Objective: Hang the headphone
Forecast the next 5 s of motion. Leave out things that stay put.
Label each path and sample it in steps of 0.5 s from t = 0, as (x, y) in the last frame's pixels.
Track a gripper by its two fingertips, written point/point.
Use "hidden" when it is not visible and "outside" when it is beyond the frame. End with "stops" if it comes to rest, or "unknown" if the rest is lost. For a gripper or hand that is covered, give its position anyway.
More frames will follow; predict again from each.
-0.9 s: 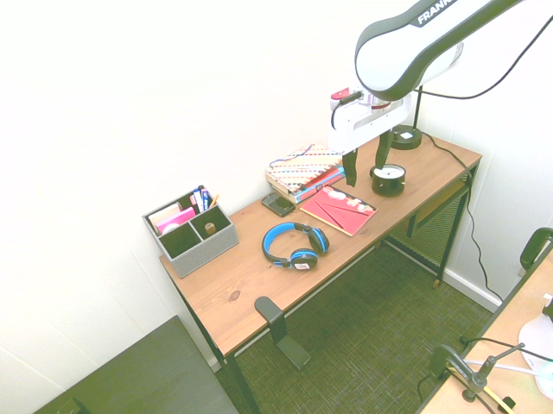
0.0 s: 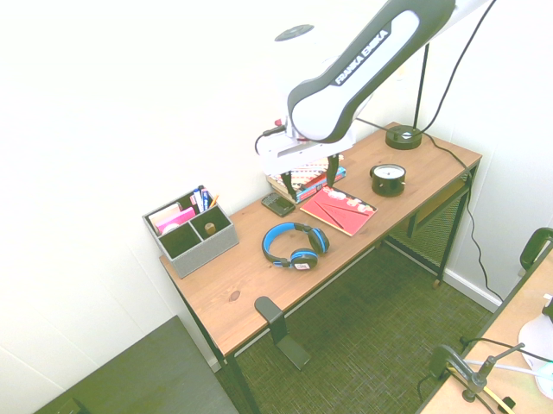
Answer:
black and blue headphones: (296, 246) (296, 246) (296, 246) (296, 246) (299, 242) (310, 224) (327, 210) (329, 238) (321, 291) (313, 343) (305, 357)
robot gripper: (296, 201)/(330, 189) (266, 226)/(299, 217) (258, 236)/(287, 231) (261, 241)/(280, 238) (265, 244)/(274, 243) (277, 232)/(282, 230) (292, 225)/(297, 221) (295, 256)/(300, 251) (289, 307)/(295, 302) (284, 359)/(290, 353) (283, 329)/(293, 319)

